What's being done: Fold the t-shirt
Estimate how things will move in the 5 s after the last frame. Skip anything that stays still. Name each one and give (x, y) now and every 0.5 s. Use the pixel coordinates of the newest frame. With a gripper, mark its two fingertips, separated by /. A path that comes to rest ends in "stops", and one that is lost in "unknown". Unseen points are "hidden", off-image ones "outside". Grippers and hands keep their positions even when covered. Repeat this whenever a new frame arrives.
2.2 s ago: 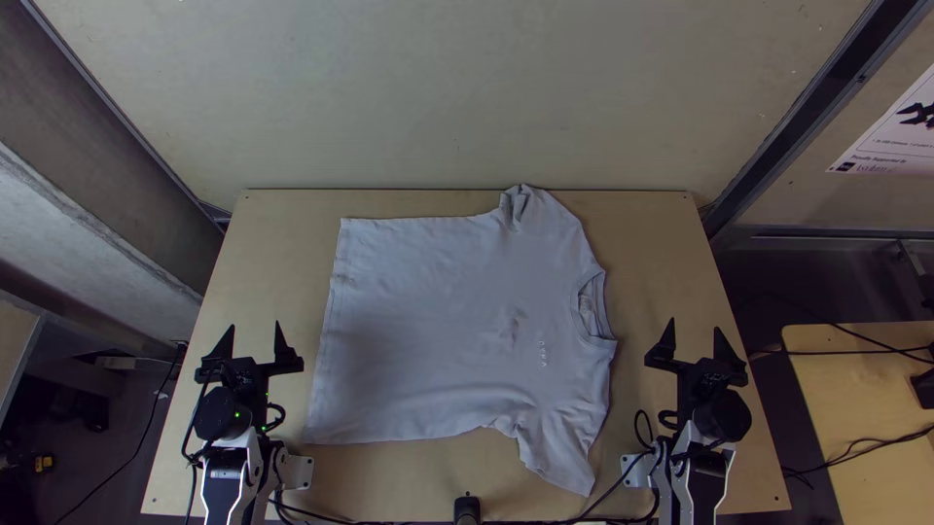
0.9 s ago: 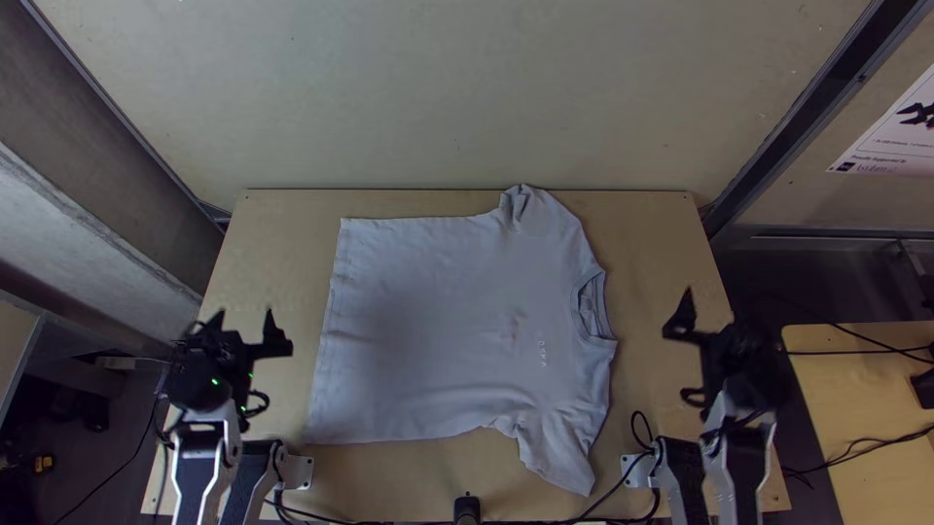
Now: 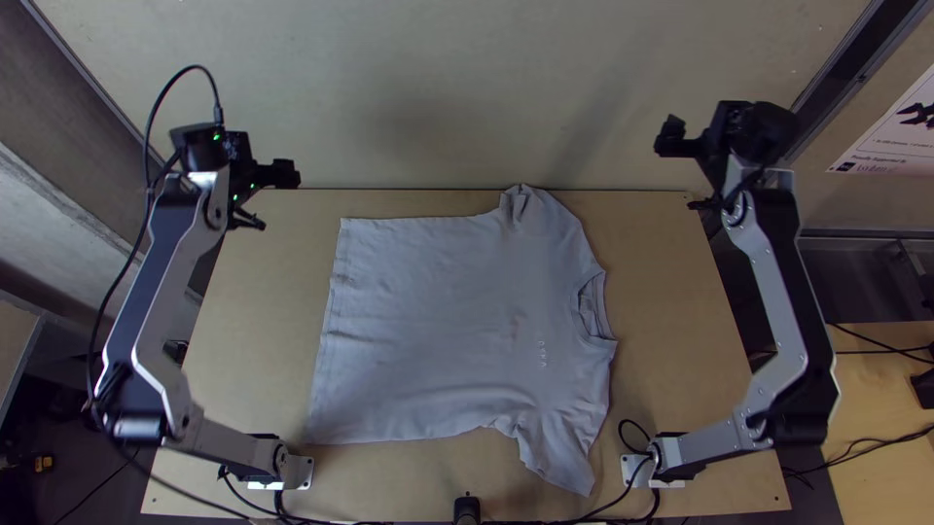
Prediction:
robot's left gripper: (239, 157)/(288, 160) (285, 182)/(324, 181) (308, 212)/(344, 214) (318, 219)/(352, 221) (325, 219)/(358, 222) (321, 219)/(355, 222) (320, 218)/(354, 220) (314, 213)/(349, 215) stops
robot's right gripper: (661, 115)/(712, 116) (609, 151)/(650, 151) (588, 167)/(626, 167) (587, 169)/(624, 170) (579, 185)/(614, 189) (558, 212)/(591, 214) (541, 213)/(574, 212) (570, 207)/(602, 209) (561, 203)/(594, 207) (539, 211)/(571, 214) (533, 207)/(565, 209)

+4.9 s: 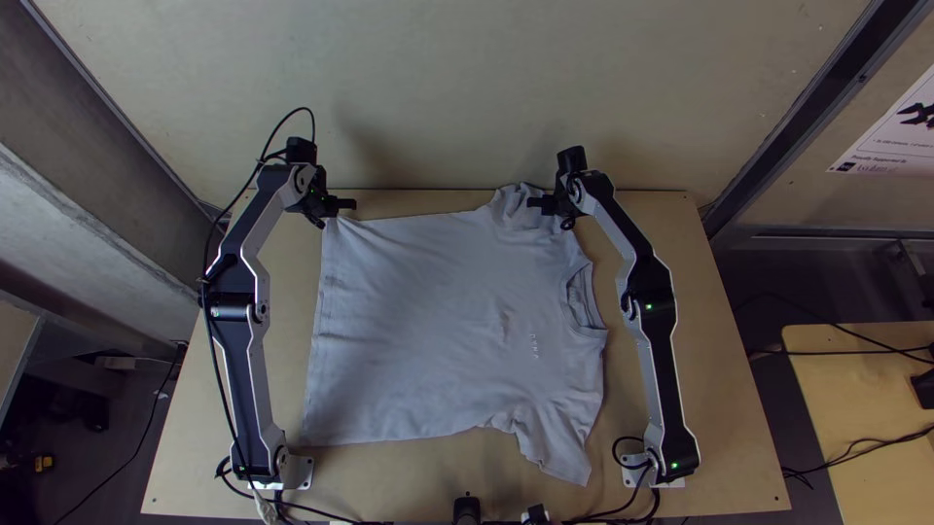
robot's left gripper: (309, 212)/(344, 213) (313, 210)/(349, 211) (305, 206)/(342, 205) (308, 225)/(344, 225) (306, 255)/(342, 256) (305, 276)/(341, 277) (299, 276)/(337, 276) (275, 280)/(318, 283) (266, 365)/(308, 376) (266, 406)/(302, 429) (280, 405)/(311, 430)
robot's right gripper: (534, 209)/(565, 210) (548, 197)/(580, 199) (563, 197)/(597, 200) (568, 218)/(603, 220) (570, 251)/(607, 251) (571, 286)/(608, 284) (581, 282)/(620, 283) (605, 284)/(650, 288) (595, 342)/(640, 349) (589, 390)/(634, 392) (584, 411)/(627, 406)

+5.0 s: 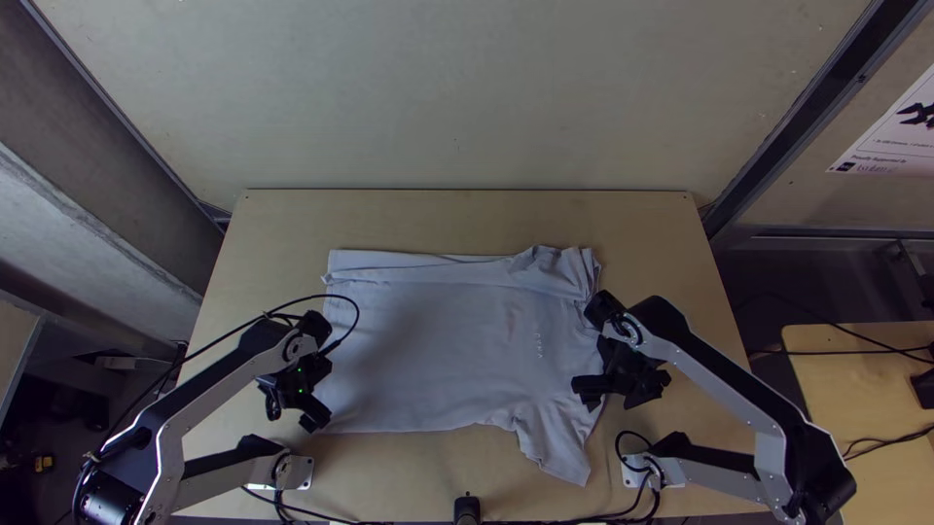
light grey t-shirt: (464, 347) (464, 347) (464, 347) (465, 343) (467, 339) (468, 334) (468, 315) (468, 296) stops
robot's left gripper: (280, 405)/(311, 430) (289, 410)/(315, 440) (297, 411)/(322, 441) (297, 409)/(323, 437) (292, 397)/(320, 423) (282, 376)/(313, 398) (291, 312)/(324, 332) (309, 268)/(341, 285) (316, 258)/(348, 270) (315, 257)/(343, 256) (320, 280)/(343, 274)
robot's right gripper: (584, 411)/(627, 406) (580, 419)/(622, 413) (577, 425)/(618, 417) (560, 439)/(600, 429) (566, 418)/(606, 411) (584, 386)/(625, 381) (581, 319)/(622, 317) (576, 280)/(614, 282) (578, 260)/(614, 263) (596, 230)/(633, 239) (605, 218)/(643, 228)

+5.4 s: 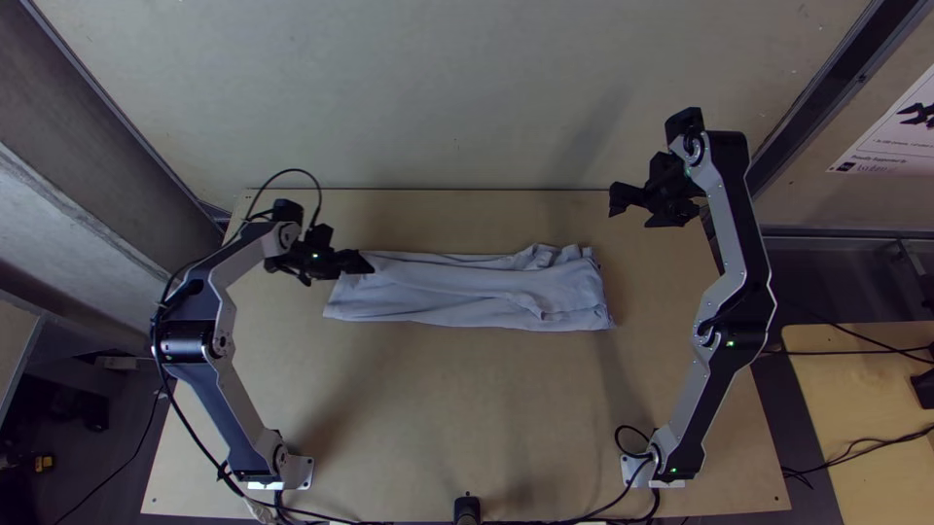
light grey t-shirt: (470, 289) (425, 288) (380, 287) (336, 286) (352, 282) (390, 284) (407, 289) stops
robot's left gripper: (351, 279)/(374, 274) (359, 285)/(390, 285) (282, 282)/(317, 281) (218, 264)/(259, 270) (258, 234)/(301, 251) (340, 239)/(378, 260) (390, 257)/(424, 279) (458, 287)/(494, 300) (441, 257)/(478, 261) (318, 180)/(362, 178) (240, 162)/(289, 160)
robot's right gripper: (606, 215)/(645, 225) (599, 218)/(638, 228) (606, 223)/(644, 234) (617, 222)/(656, 233) (621, 222)/(661, 232) (621, 227)/(661, 237) (622, 235)/(662, 246) (622, 240)/(662, 250) (628, 227)/(669, 235) (639, 168)/(686, 173) (681, 122)/(744, 119)

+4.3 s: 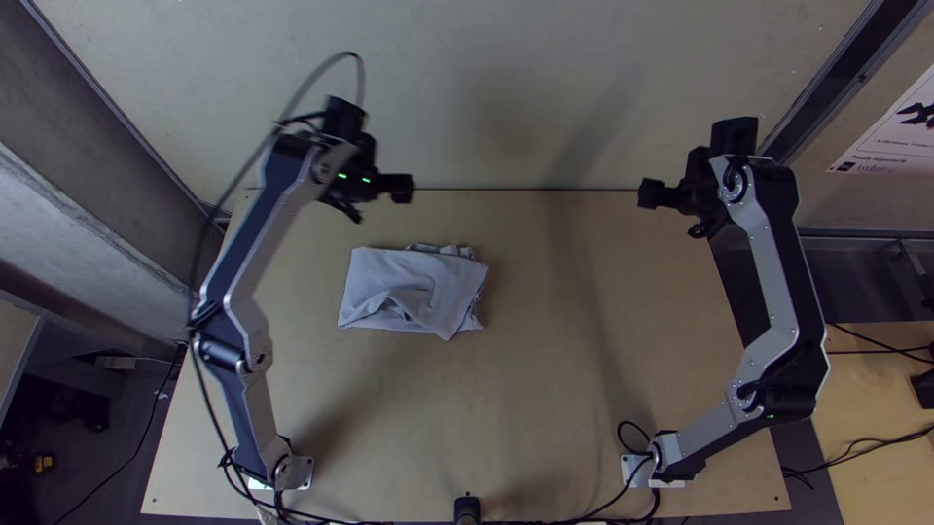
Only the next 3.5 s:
robot's left gripper: (369, 195)/(410, 195) (253, 162)/(300, 159) (221, 169)/(273, 168) (187, 223)/(244, 220) (202, 271)/(257, 266) (217, 293)/(269, 289) (232, 306)/(282, 305) (251, 316)/(298, 316)
robot's right gripper: (637, 197)/(679, 204) (661, 122)/(718, 122) (692, 157)/(760, 153) (691, 248)/(760, 246) (671, 288)/(733, 287) (651, 304)/(707, 303) (632, 316)/(681, 312) (629, 318)/(677, 314)

